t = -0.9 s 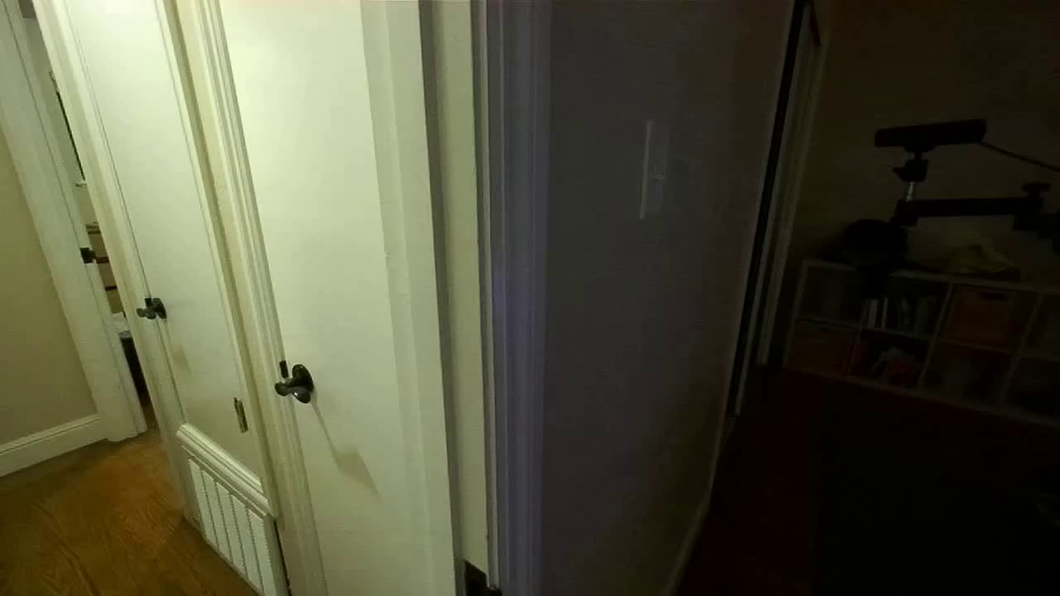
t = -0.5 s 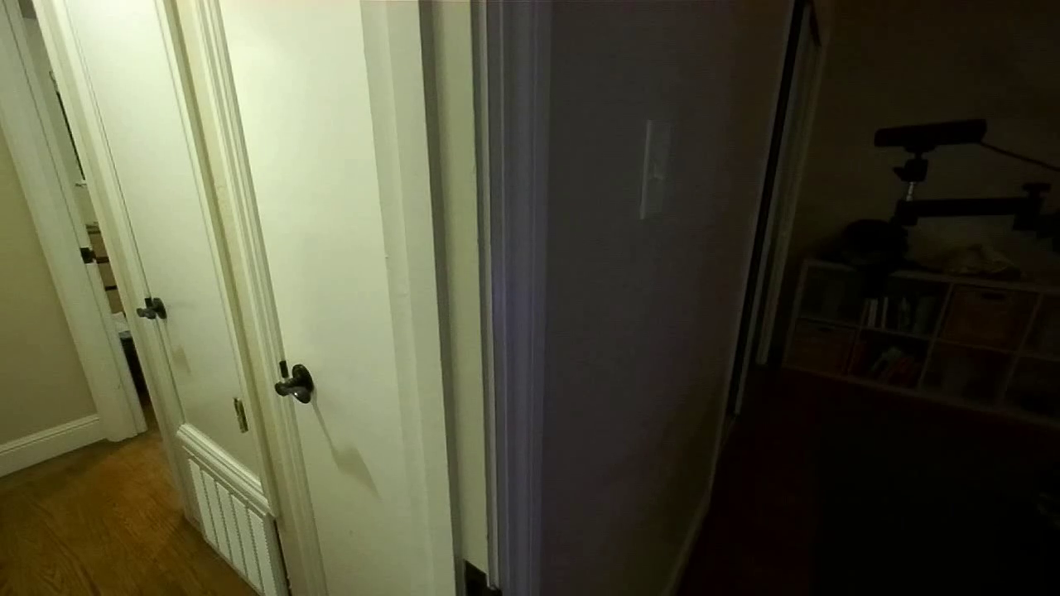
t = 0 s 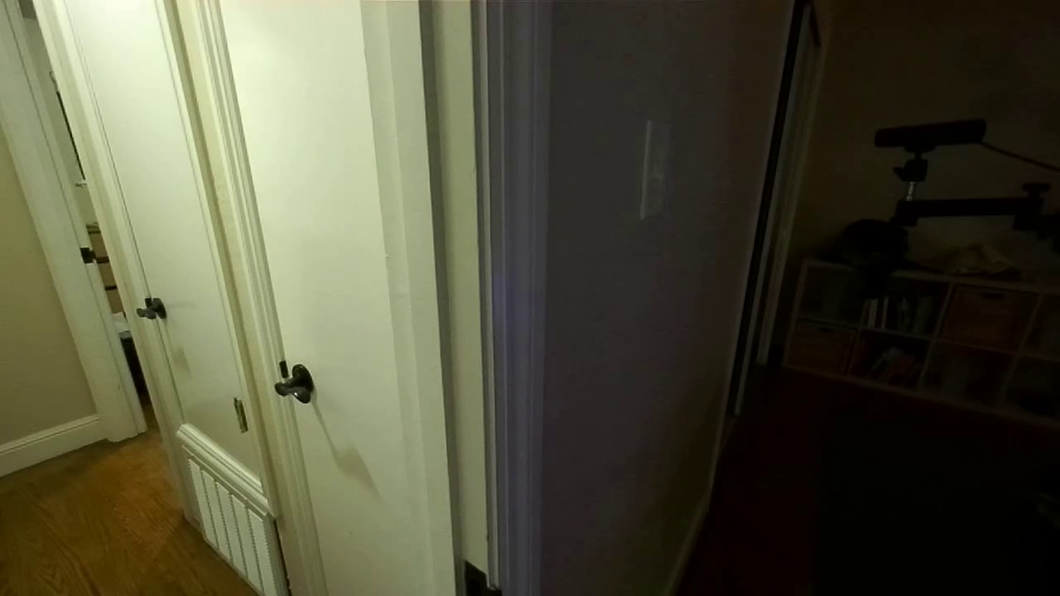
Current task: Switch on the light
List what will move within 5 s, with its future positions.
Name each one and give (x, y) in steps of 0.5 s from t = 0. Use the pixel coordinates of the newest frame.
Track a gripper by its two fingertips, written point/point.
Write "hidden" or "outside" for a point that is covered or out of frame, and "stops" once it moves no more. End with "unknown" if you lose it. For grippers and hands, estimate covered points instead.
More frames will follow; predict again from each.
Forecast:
gripper: outside (1029, 137)/outside (907, 167)/(903, 178) (887, 171)/(877, 180) (812, 190)/(792, 194) (740, 192)/(714, 198) (706, 194)/(680, 200) (675, 194)/(663, 196) (665, 196)/(664, 196) (670, 182)/(668, 182) (674, 161)/(672, 161)

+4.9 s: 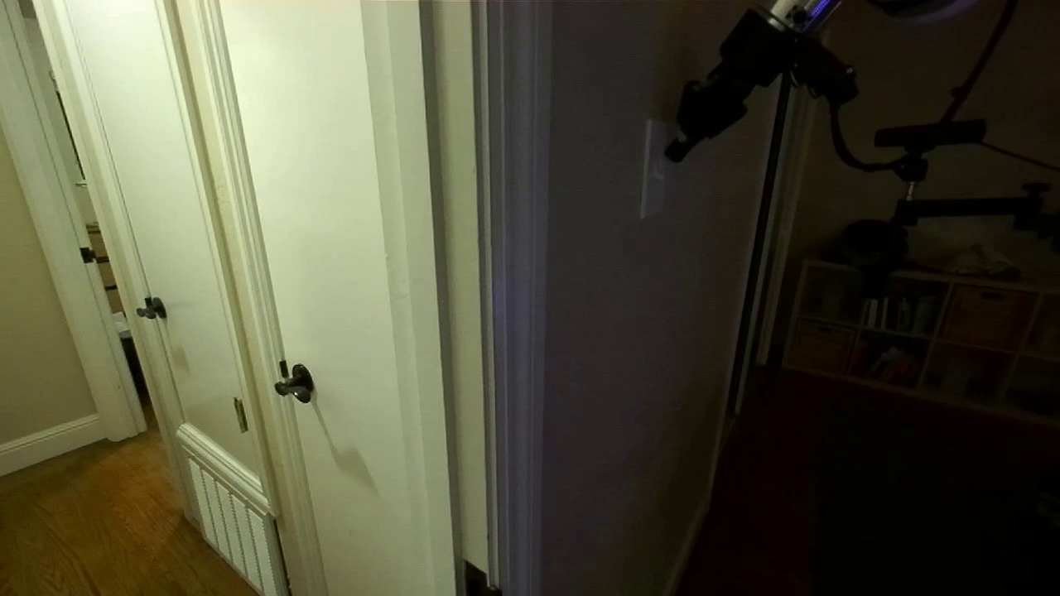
gripper: (673, 159)/(671, 159) (681, 184)/(680, 184) (677, 183)/(675, 183) (675, 199)/(673, 199) (667, 180)/(665, 180) (667, 179)/(665, 179) (673, 189)/(671, 189) (667, 194)/(665, 194) (666, 194)/(665, 194) (669, 178)/(668, 177) (684, 186)/(682, 186)

